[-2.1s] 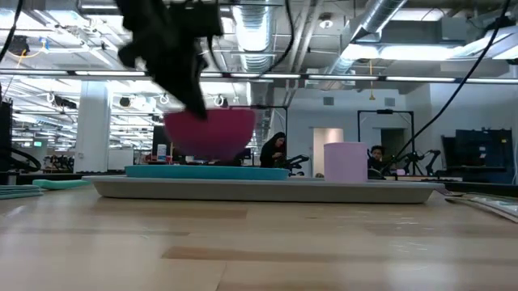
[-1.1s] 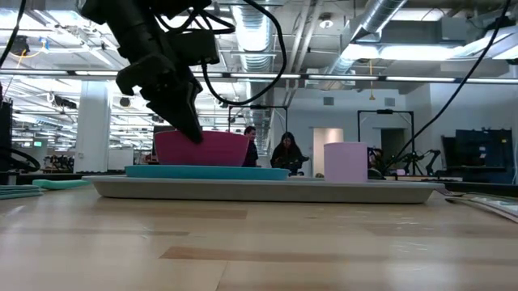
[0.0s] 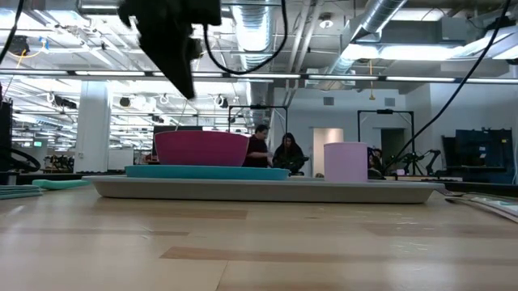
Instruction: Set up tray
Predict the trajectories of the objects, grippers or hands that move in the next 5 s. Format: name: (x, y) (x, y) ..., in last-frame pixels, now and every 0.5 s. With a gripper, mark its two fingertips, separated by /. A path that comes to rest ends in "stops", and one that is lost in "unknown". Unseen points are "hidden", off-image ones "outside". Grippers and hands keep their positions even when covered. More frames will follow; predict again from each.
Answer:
light teal cloth napkin: (16, 192) (16, 192) (16, 192) (16, 192) (16, 192) (17, 191) (19, 190) (80, 148) (192, 106) (263, 143) (310, 151)
robot's left gripper: (192, 98)/(188, 95) (43, 63)/(30, 58) outside outside outside outside outside (70, 95)/(70, 94) (225, 52)/(225, 52) (275, 91)/(275, 91) (325, 117)/(327, 116)

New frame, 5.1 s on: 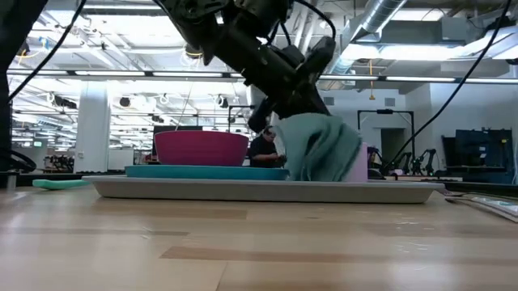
magenta bowl: (202, 152) (202, 152) (202, 152) (202, 152) (202, 152) (202, 152) (202, 152) (197, 152) (193, 152) (189, 152) (186, 152)
teal plate: (207, 173) (207, 173) (207, 173) (207, 173) (207, 173) (207, 173) (207, 173) (203, 173) (198, 173) (193, 173) (190, 173)
gray tray: (263, 189) (263, 189) (263, 189) (263, 189) (263, 189) (263, 189) (263, 189) (258, 189) (252, 189) (247, 189) (243, 189)
lilac cup: (346, 164) (346, 164) (346, 164) (346, 164) (346, 164) (346, 164) (346, 164) hidden hidden hidden (333, 164)
light teal cloth napkin: (318, 151) (329, 165) (338, 175) (338, 175) (338, 175) (338, 175) (338, 175) (332, 175) (327, 175) (322, 175) (318, 176)
robot's left gripper: (329, 118)/(330, 117) (344, 136)/(352, 130) (332, 154)/(339, 149) (336, 152)/(337, 152) (336, 139)/(336, 139) (278, 36)/(278, 36) outside outside outside stops
robot's right gripper: outside outside outside outside outside (402, 16)/(402, 20) (348, 118)/(350, 120) (337, 147)/(341, 149) (333, 175)/(337, 176) (316, 194)/(321, 194) (304, 188)/(309, 188)

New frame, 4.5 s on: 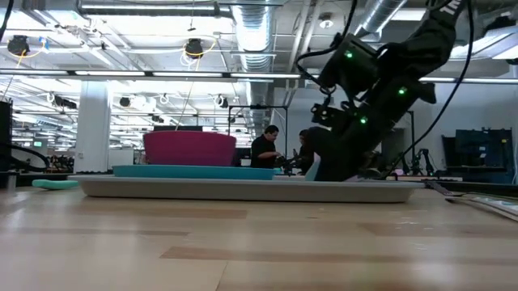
robot's right gripper: (316, 194)/(321, 194) (304, 188)/(309, 188) (299, 183)/(304, 184) (289, 177)/(293, 178) (307, 159)/(310, 159) (356, 84)/(359, 85) (378, 145)/(382, 145) (376, 146)/(379, 148) (346, 138)/(349, 140) (335, 126)/(338, 129) (329, 120)/(333, 124)

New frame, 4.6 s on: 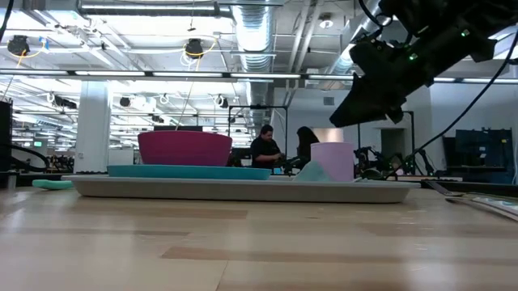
robot's right gripper: (331, 122)/(334, 125) (331, 122)/(334, 126) (332, 133)/(335, 136) (330, 153)/(334, 155) (325, 106)/(328, 111) (333, 103)/(335, 107) (389, 129)/(392, 131) (438, 136)/(441, 136) (459, 138)/(462, 137) (459, 138)/(462, 137) (477, 139)/(480, 138)

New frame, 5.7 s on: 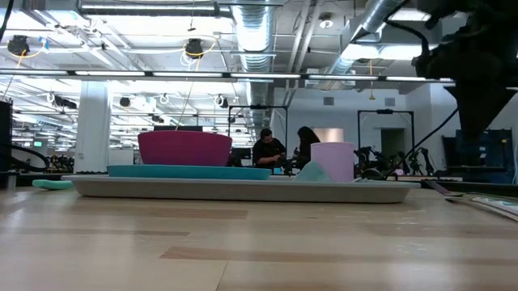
fork with pink handle: (474, 196) (474, 196) (474, 196) (474, 196) (474, 196) (471, 190) (385, 133) (307, 150) (301, 170) (299, 176) (298, 180)
robot's right gripper: (468, 140)/(473, 139) (475, 169)/(477, 164) (488, 192)/(491, 188) (481, 188)/(484, 185) (483, 202)/(486, 200) (472, 188)/(472, 188) (349, 120)/(350, 120) (299, 146)/(299, 146) (286, 166)/(287, 166) (286, 166)/(292, 169) (254, 120)/(259, 124)

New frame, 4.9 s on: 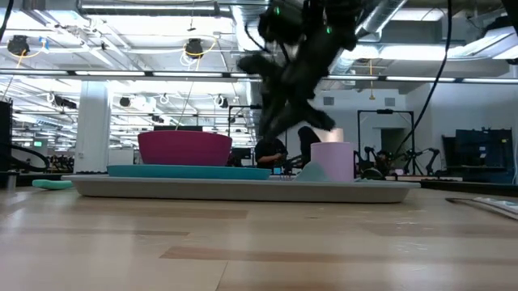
utensil with mint green handle: (76, 184) (76, 184) (76, 184) (76, 184) (76, 184) (76, 184) (76, 184) (76, 184) (76, 184) (79, 182) (80, 171)
robot's left gripper: outside outside (110, 18)/(110, 18) (104, 94)/(104, 94) (67, 91)/(67, 92) (49, 106)/(55, 110) (73, 156)/(84, 160) (93, 180)/(106, 182) (97, 183)/(103, 184) (102, 179)/(102, 179) (93, 170)/(93, 170)
robot's right gripper: (259, 138)/(265, 142) (303, 60)/(306, 64) (391, 62)/(392, 66) (402, 109)/(404, 112) (401, 114)/(402, 116) (398, 110)/(399, 112) stops

